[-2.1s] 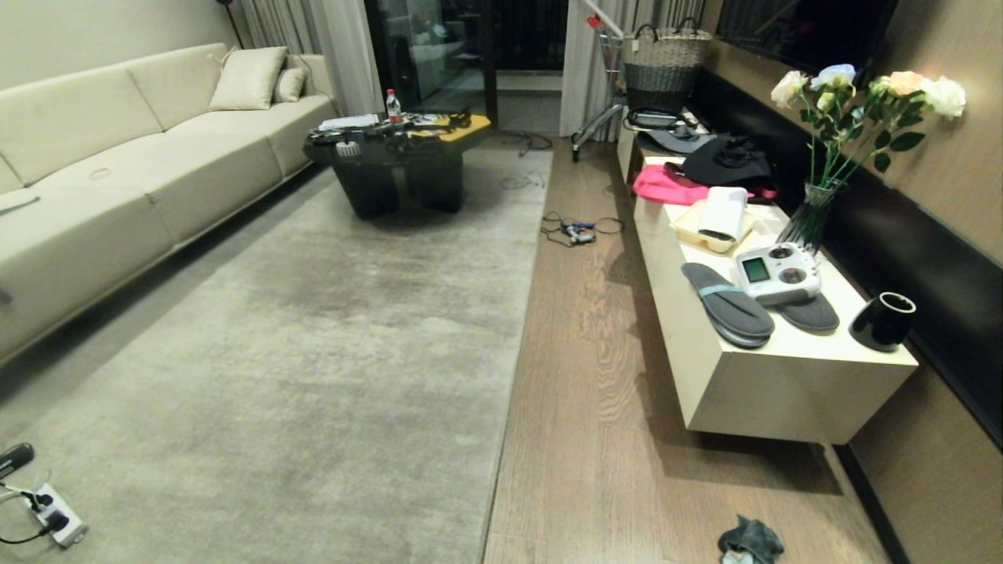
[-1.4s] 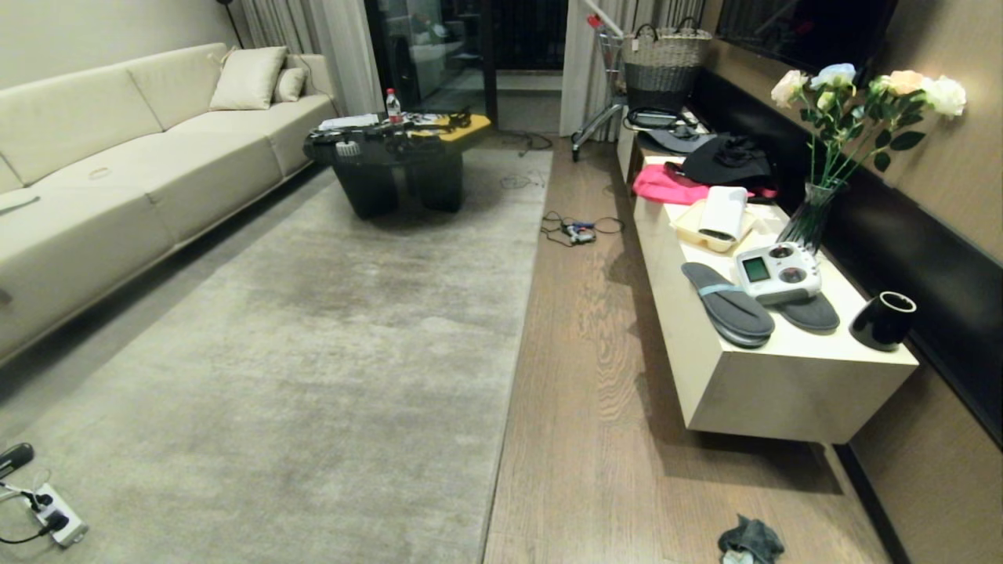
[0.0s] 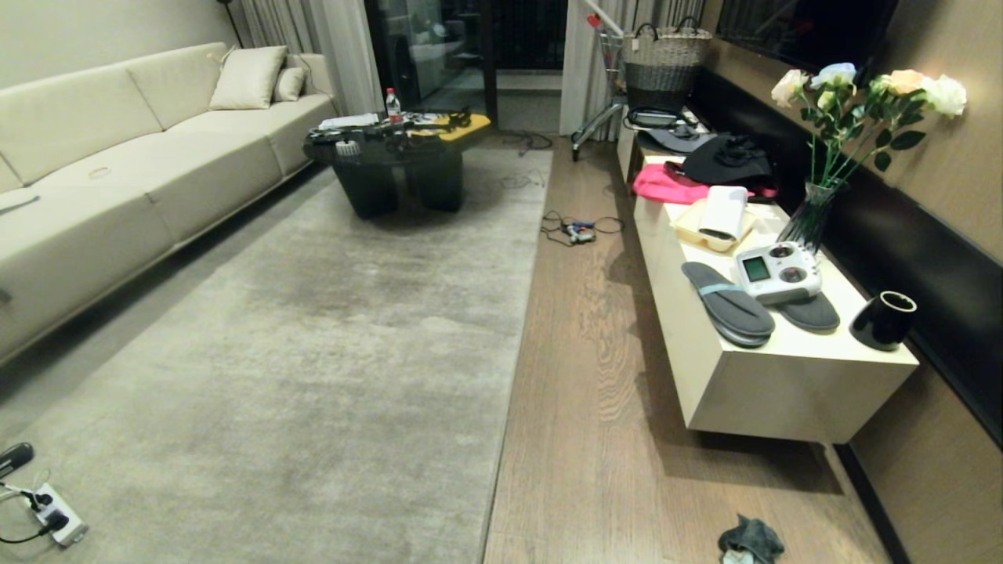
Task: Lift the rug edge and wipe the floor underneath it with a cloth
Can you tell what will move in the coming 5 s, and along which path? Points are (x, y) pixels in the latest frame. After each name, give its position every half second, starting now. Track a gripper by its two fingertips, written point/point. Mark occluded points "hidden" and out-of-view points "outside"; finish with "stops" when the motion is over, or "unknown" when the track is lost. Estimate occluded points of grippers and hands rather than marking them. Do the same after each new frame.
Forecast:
dark gray and light blue cloth: (751, 544) (751, 544) (751, 544) (751, 544) (751, 544) (751, 544) (751, 544) (751, 541) (751, 530) (752, 513) (754, 492)

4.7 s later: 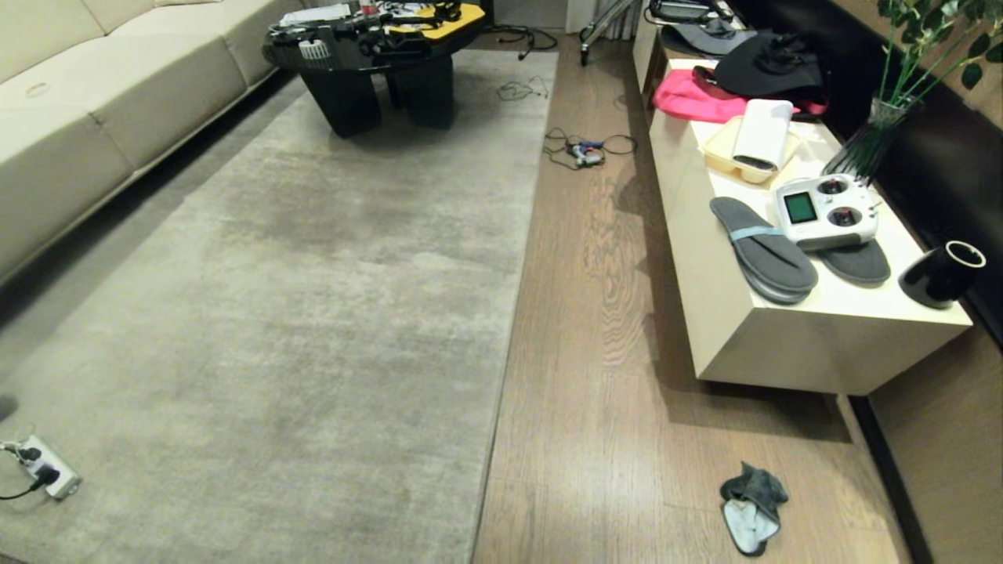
dark gray and light blue cloth: (752, 508) (755, 485) (761, 464) (768, 444) (776, 425) (788, 408) (803, 391) (820, 375) (842, 360) (859, 350) (866, 347)

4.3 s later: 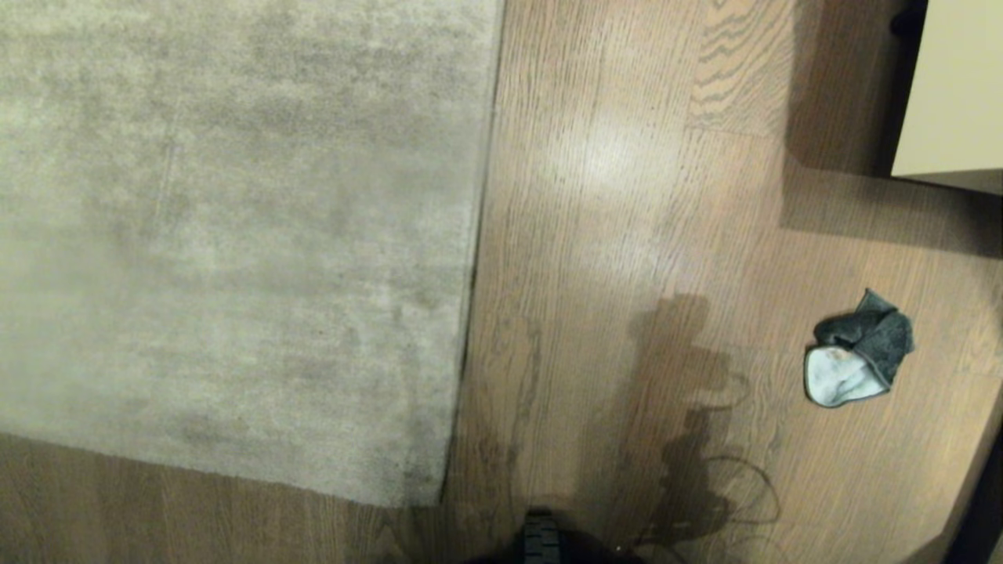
dark gray and light blue cloth: (857, 351) (864, 348) (870, 346) stops
robot's right gripper: outside outside outside outside outside outside outside outside (981, 510)/(984, 510) (940, 417)/(942, 417) (908, 393)/(956, 400)

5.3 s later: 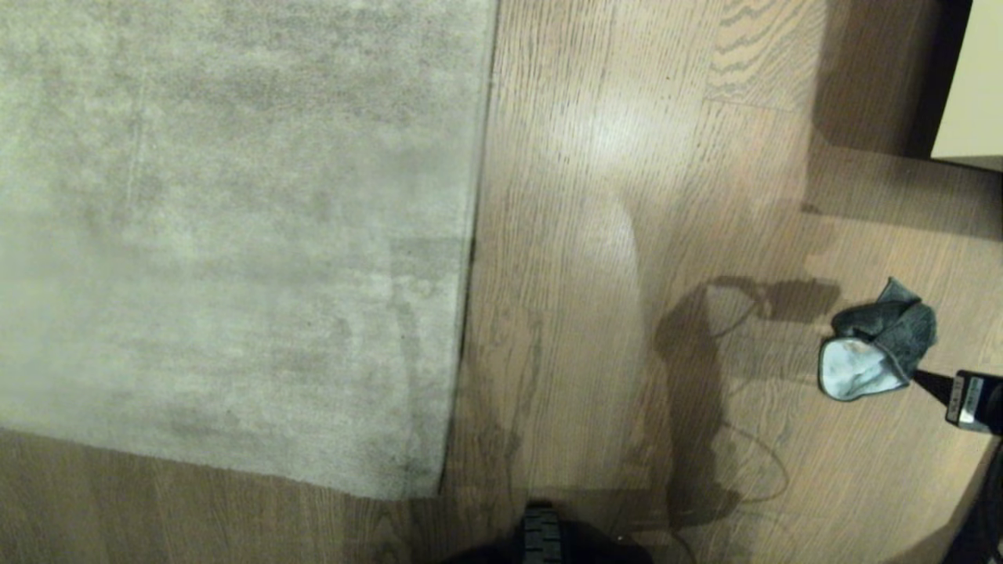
dark gray and light blue cloth: (876, 343) (876, 343) (876, 343) (876, 343) (876, 343) (876, 341) (874, 338) (877, 334) (880, 328) (875, 325) (866, 325)
robot's right gripper: (892, 380)/(962, 393) (849, 378)/(928, 391) (844, 381)/(926, 395) (830, 369)/(909, 382) (832, 375)/(877, 382) (853, 375)/(854, 375) (867, 362)/(868, 362) (905, 355)/(907, 355) (926, 365)/(928, 365) (911, 369)/(938, 373) (865, 377)/(929, 385)

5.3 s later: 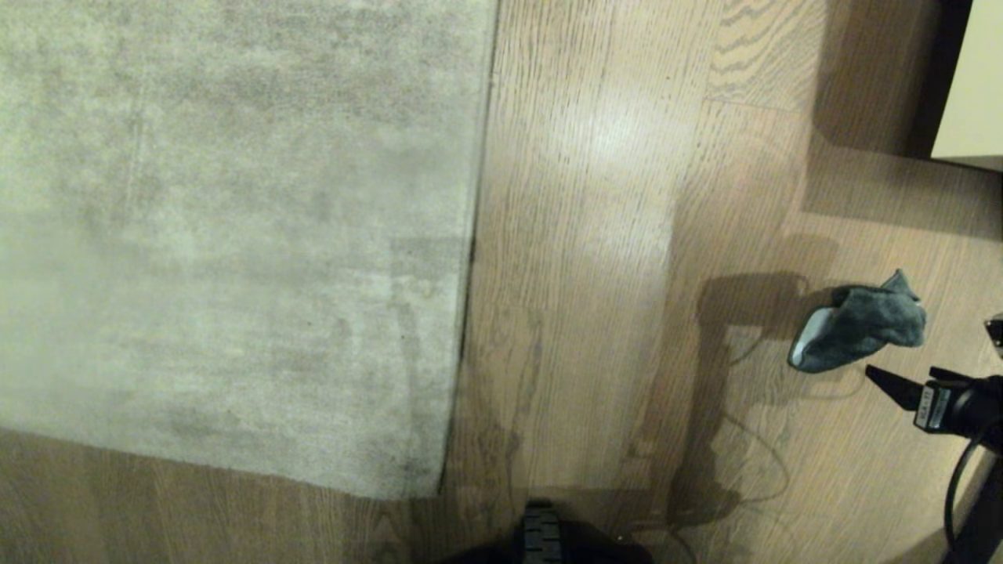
dark gray and light blue cloth: (860, 324) (860, 324) (860, 324) (857, 324) (859, 323) (854, 310) (856, 309) (859, 344) (866, 349) (883, 379) (916, 429)
robot's right gripper: (846, 373)/(916, 378) (819, 348)/(890, 349) (804, 339)/(872, 340) (812, 338)/(850, 339) (827, 334)/(832, 334) (833, 323)/(839, 323) (846, 329)/(852, 329) (854, 365)/(860, 365) (861, 371)/(867, 369) (879, 404)/(885, 402) (916, 456)/(924, 454)

